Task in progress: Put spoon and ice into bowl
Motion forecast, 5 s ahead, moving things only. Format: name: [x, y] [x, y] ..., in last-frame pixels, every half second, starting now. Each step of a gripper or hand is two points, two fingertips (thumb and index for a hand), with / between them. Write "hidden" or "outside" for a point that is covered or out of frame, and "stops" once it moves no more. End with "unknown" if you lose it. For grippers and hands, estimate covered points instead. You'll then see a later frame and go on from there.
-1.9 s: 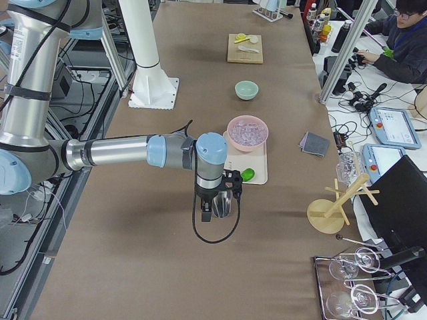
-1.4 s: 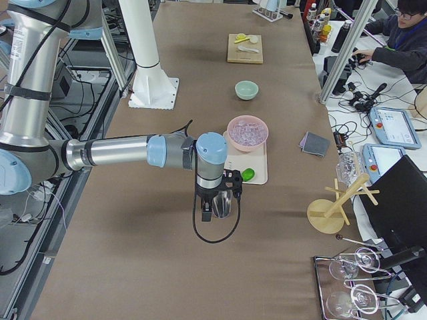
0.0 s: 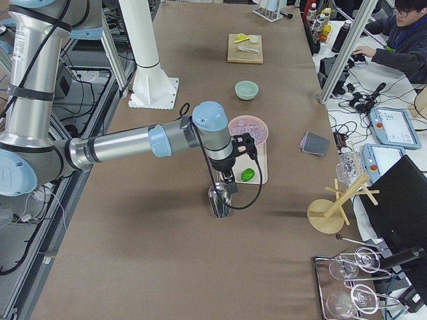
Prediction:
white spoon: [248, 49] [248, 49] [248, 49] [248, 49] [248, 49] [248, 49] [248, 49] [248, 49] [248, 49] [248, 51] [249, 59]
hand on the left: [358, 51]/[352, 53] [357, 52]/[350, 54] [355, 51]/[349, 53] [353, 50]/[347, 51] [346, 50]/[341, 51] [340, 51]/[334, 50] [345, 50]/[339, 49] [353, 48]/[347, 49] [360, 50]/[355, 51] [366, 57]/[361, 59] [365, 57]/[361, 60]
robot's left gripper: outside outside [261, 6]/[256, 11] [260, 21]/[257, 27] [258, 35]/[256, 41] [255, 43]/[253, 48] [254, 46]/[252, 49] [253, 46]/[252, 49] [253, 47]/[252, 49] [253, 47]/[253, 49] [256, 48]/[255, 49]
robot's right gripper: [227, 170]/[234, 191] [238, 168]/[245, 188] [254, 138]/[257, 157] [256, 124]/[257, 141] [253, 124]/[253, 140] stops

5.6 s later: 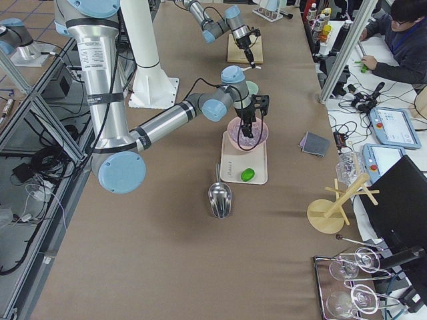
white spoon: [250, 69] [251, 77] [252, 83] [252, 89] stops
hand on the right: [364, 37]/[360, 40] [366, 38]/[360, 41] outside outside outside outside outside [390, 31]/[392, 34] [383, 32]/[384, 35] [372, 34]/[369, 37] [368, 31]/[364, 33]
robot's left gripper: [253, 66]/[254, 66] [254, 75]/[254, 75] [254, 80]/[255, 81] [250, 78]/[252, 81] [254, 63]/[255, 66] [255, 57]/[255, 61] stops
robot's right gripper: [254, 122]/[251, 137] [255, 119]/[251, 133] [253, 118]/[249, 132] [251, 117]/[247, 131] [245, 117]/[244, 130] [242, 121]/[244, 132] [234, 121]/[236, 132] [234, 124]/[236, 133] [234, 127]/[236, 136] stops

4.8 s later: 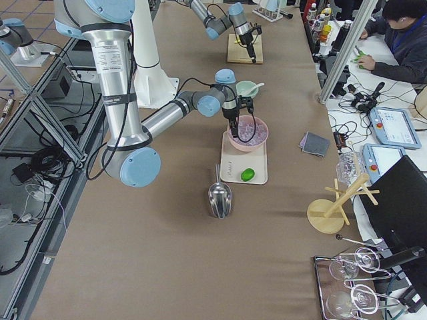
clear ice cube: [235, 137] [234, 137] [233, 137] [234, 135] [236, 131] [239, 121] [243, 105] [243, 97] [243, 92] [242, 90] hidden
hand on the left: [362, 57]/[356, 59] [361, 57]/[356, 60] [361, 58]/[356, 61] [361, 59]/[355, 61] [360, 59]/[355, 61] [361, 58]/[355, 60] [361, 58]/[356, 60] [366, 41]/[361, 41] [366, 35]/[362, 34] [364, 36]/[360, 37] outside
hand on the right: [365, 35]/[360, 38] [374, 23]/[371, 24] [383, 12]/[381, 9] [386, 5]/[385, 2] [384, 3]/[382, 2] [383, 4]/[382, 2] [384, 6]/[385, 2] [382, 20]/[385, 15] [383, 28]/[384, 27] [385, 31]/[383, 35] outside
robot's left gripper: [254, 57]/[254, 62] [254, 58]/[254, 62] [254, 58]/[254, 62] [254, 58]/[254, 62] [254, 58]/[253, 62] [254, 57]/[253, 62] [259, 43]/[257, 49] [265, 23]/[261, 29] [266, 10]/[262, 18] [264, 10]/[260, 17] [262, 8]/[258, 14]
robot's right gripper: [233, 128]/[235, 136] [231, 129]/[233, 138] [231, 130]/[232, 137] [231, 131]/[232, 136] [233, 127]/[233, 132] [241, 115]/[241, 119] [243, 101]/[243, 105] [244, 93]/[243, 96] [243, 87]/[242, 91] [243, 86]/[241, 92] [247, 81]/[243, 91]

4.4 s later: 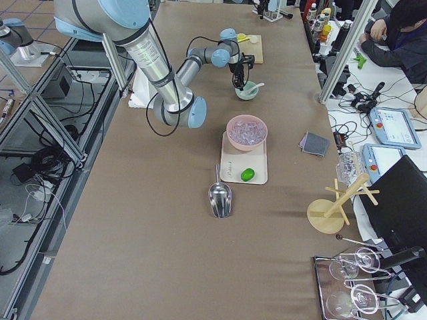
hand on the right: [385, 31]/[383, 35] outside outside [371, 39]/[366, 43] stops
robot's left gripper: [265, 10]/[260, 17] [263, 9]/[259, 15] [253, 2]/[249, 8] outside outside outside outside outside stops
robot's right gripper: [243, 87]/[242, 91] [245, 81]/[242, 91] [255, 85]/[253, 96] [264, 98]/[264, 109] [275, 113]/[278, 126] [273, 152]/[280, 170] [228, 205]/[232, 228] [204, 222]/[205, 245] [212, 213]/[214, 237] [219, 204]/[221, 227] [218, 203]/[219, 226]

